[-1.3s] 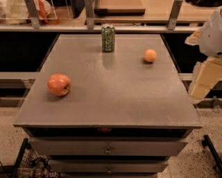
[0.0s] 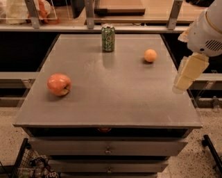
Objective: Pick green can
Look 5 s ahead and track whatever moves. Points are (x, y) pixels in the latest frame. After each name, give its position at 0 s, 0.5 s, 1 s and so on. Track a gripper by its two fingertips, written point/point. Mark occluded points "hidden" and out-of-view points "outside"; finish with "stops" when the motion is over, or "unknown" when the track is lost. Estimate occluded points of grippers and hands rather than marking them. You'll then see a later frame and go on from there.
robot gripper with yellow fingers: (178, 91)/(179, 39) (162, 73)/(163, 24) (147, 55)/(146, 8) (132, 53)/(135, 14) (126, 53)/(130, 20) (125, 51)/(130, 22) (123, 48)/(130, 25) (116, 47)/(121, 27) (109, 46)/(114, 28) (103, 46)/(108, 29) (99, 44)/(103, 32)

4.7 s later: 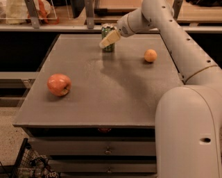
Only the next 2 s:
green soda can: (108, 38) (105, 39) (104, 39) (109, 36) (113, 30)
robot gripper with yellow fingers: (101, 46)/(106, 29) (99, 43)/(102, 33) (98, 42)/(100, 35) (102, 40)/(104, 33) (106, 35)/(108, 28)

